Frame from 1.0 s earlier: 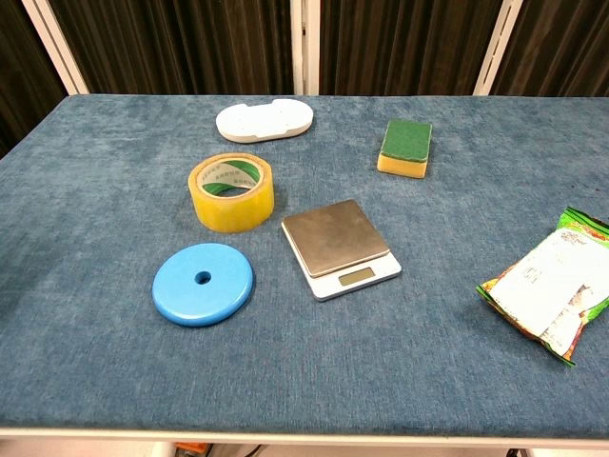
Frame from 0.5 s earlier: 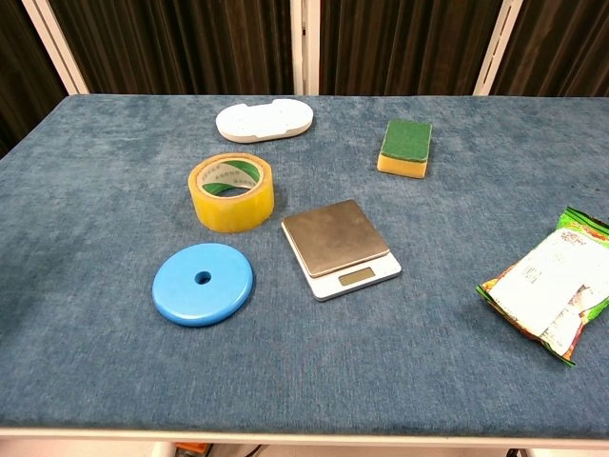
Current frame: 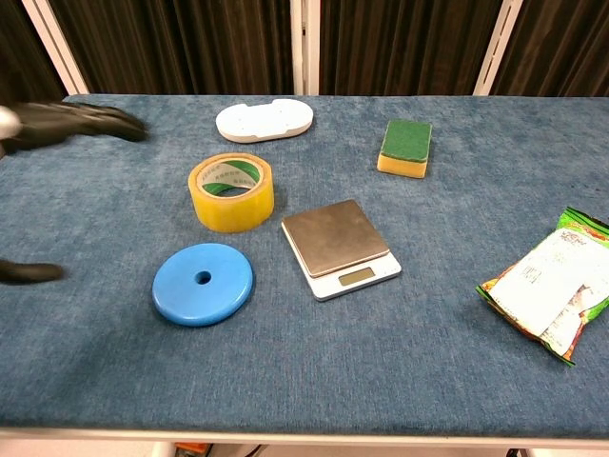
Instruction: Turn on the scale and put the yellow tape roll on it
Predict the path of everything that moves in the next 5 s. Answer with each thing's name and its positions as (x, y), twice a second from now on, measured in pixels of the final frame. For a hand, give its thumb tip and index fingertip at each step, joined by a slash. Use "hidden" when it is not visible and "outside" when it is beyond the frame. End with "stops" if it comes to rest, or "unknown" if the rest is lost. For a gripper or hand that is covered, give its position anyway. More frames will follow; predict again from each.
five-fingered robot hand: (63, 272)/(147, 135) (226, 331)/(296, 240) (269, 332)/(326, 272) (282, 330)/(331, 285) (280, 331)/(326, 287) (278, 333)/(325, 289) (276, 328)/(323, 282) (275, 274)/(320, 221) (261, 235)/(296, 158) (248, 220)/(275, 141) (246, 222)/(276, 162)

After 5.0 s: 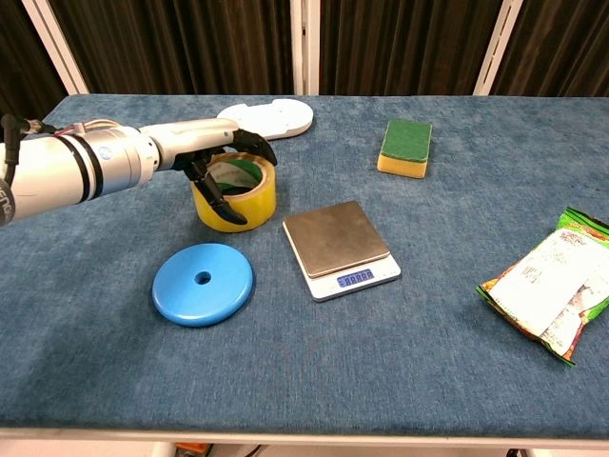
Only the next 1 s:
yellow tape roll: (234, 191) (313, 182) (329, 210)
five-fingered robot hand: (245, 222)/(276, 164) (317, 222)/(362, 149) (335, 251)/(379, 179)

